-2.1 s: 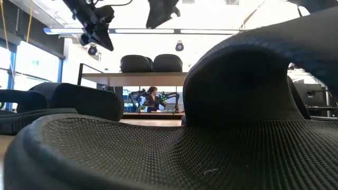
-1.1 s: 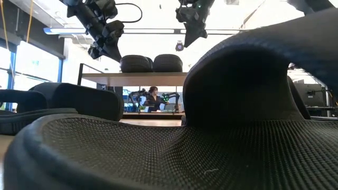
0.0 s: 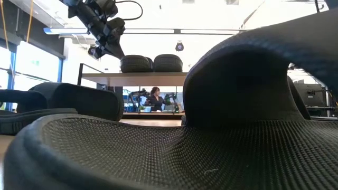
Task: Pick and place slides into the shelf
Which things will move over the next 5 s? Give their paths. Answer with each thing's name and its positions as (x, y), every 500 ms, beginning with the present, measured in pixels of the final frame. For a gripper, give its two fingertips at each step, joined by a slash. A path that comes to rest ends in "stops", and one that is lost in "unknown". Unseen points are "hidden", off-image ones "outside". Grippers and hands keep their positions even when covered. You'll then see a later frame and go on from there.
robot's left gripper: (125, 60)/(125, 60) (125, 60)/(125, 59) (123, 62)/(123, 61) (126, 68)/(126, 68) (128, 67)/(128, 67) (127, 62)/(127, 62) (122, 52)/(122, 51) (116, 21)/(116, 21) outside outside outside
robot's right gripper: outside (183, 22)/(183, 22) (185, 52)/(185, 52) (185, 68)/(185, 68) (184, 72)/(184, 72) (192, 63)/(192, 63) (206, 41)/(206, 41) (220, 26)/(220, 26) (251, 3)/(251, 3) (276, 5)/(276, 5) (305, 38)/(305, 38)

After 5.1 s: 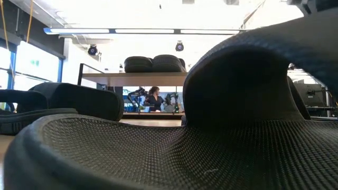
black slide sandal: (246, 105) (246, 105) (246, 105) (246, 105) (246, 105) (246, 105) (233, 106) (240, 95) (226, 95) (211, 95) (196, 95)
robot's right gripper: (311, 48)/(311, 48) (308, 50)/(308, 50) (323, 46)/(323, 46) (312, 28)/(311, 28) (313, 63)/(291, 61) (287, 100)/(271, 89) (254, 107)/(250, 101) (240, 89)/(240, 88) (206, 9)/(206, 9) (214, 57)/(214, 57) (201, 92)/(201, 92)

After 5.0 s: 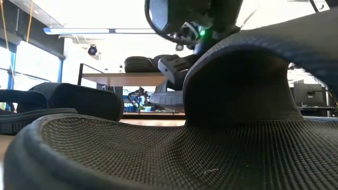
black slide sandal: (196, 95) (191, 95) (191, 104) (195, 110) (198, 112) (198, 112) (198, 112) (197, 112) (195, 112) stops
robot's left gripper: outside outside outside outside outside outside outside outside outside (101, 2)/(101, 2) (97, 7)/(97, 7)
robot's right gripper: (201, 92)/(201, 92) (199, 92)/(199, 92) (201, 92)/(205, 90) (202, 91)/(209, 87) (211, 44)/(218, 42) outside (262, 39)/(262, 39) (226, 114)/(226, 114) (200, 116)/(200, 116) (194, 113)/(194, 113) (199, 114)/(199, 114)

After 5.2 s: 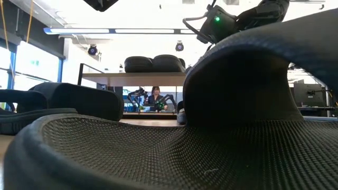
black slide sandal: (211, 121) (211, 121) (211, 121) (211, 121) (211, 121) (211, 121) (211, 121) (213, 123) (215, 124) (216, 124) (216, 115)
robot's left gripper: (98, 8)/(98, 8) (98, 8)/(98, 8) (93, 3)/(93, 3) outside outside outside outside outside outside outside (105, 5)/(105, 5)
robot's right gripper: (201, 114)/(201, 114) (210, 109)/(210, 109) (223, 52)/(223, 52) outside outside outside outside outside (266, 50)/(281, 100) (203, 72)/(203, 72) (210, 31)/(210, 31)

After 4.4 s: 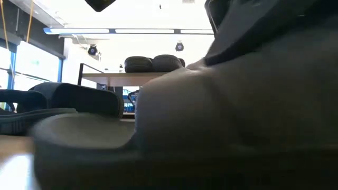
black slide sandal: (217, 126) (216, 117) (216, 108) (215, 100) (213, 101) (210, 102) (199, 103) (182, 105) (179, 109) (179, 113) (180, 114)
robot's left gripper: outside (99, 1)/(99, 1) (115, 3)/(115, 3) (130, 41)/(130, 41) (136, 74)/(136, 74) (133, 77)/(133, 77) (106, 66)/(106, 66) (91, 44)/(91, 44) (93, 42)/(93, 42) stops
robot's right gripper: (212, 77)/(213, 78) (212, 26)/(212, 26) (188, 63)/(188, 63) (175, 80)/(175, 80) (177, 88)/(177, 88) (170, 79)/(179, 93) (146, 72)/(152, 82) (150, 78)/(155, 86) (148, 82)/(157, 96) (150, 91)/(159, 104) (154, 99)/(166, 111)

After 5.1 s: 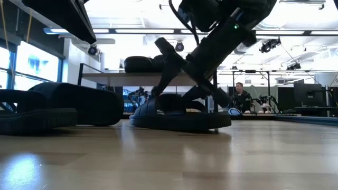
black slide sandal: (139, 64) (139, 64) (139, 64) (139, 64) hidden hidden hidden (153, 64) stops
black slide sandal: (168, 64) (168, 64) (168, 64) (168, 64) (168, 64) (171, 64) (176, 64) (180, 64) stops
black slide sandal: (193, 113) (193, 113) (193, 113) (193, 113) (193, 113) (196, 113) (201, 113) (206, 113) stops
black slide sandal: (180, 114) (180, 114) (180, 114) (180, 114) (176, 114) (172, 114) (170, 114) stops
wooden shelf with black frame: (148, 93) (148, 93) (148, 93) (148, 93) (148, 93) (150, 93) (155, 93) (159, 93) stops
robot's left gripper: (93, 42)/(93, 42) (93, 43)/(93, 43) (89, 42)/(89, 42) (150, 59)/(150, 59) (173, 94)/(173, 94) (149, 116)/(149, 116) (154, 121)/(154, 121) (145, 121)/(145, 121) (145, 120)/(145, 120) (140, 117)/(140, 117) (139, 113)/(139, 113)
robot's right gripper: (156, 98)/(168, 111) (174, 58)/(187, 72) (251, 44)/(252, 48) (257, 111)/(257, 111) (235, 125)/(235, 125) (225, 127)/(225, 127) (215, 120)/(215, 120) (183, 119)/(183, 119) (194, 120)/(194, 120) (230, 95)/(230, 95) (265, 94)/(265, 94)

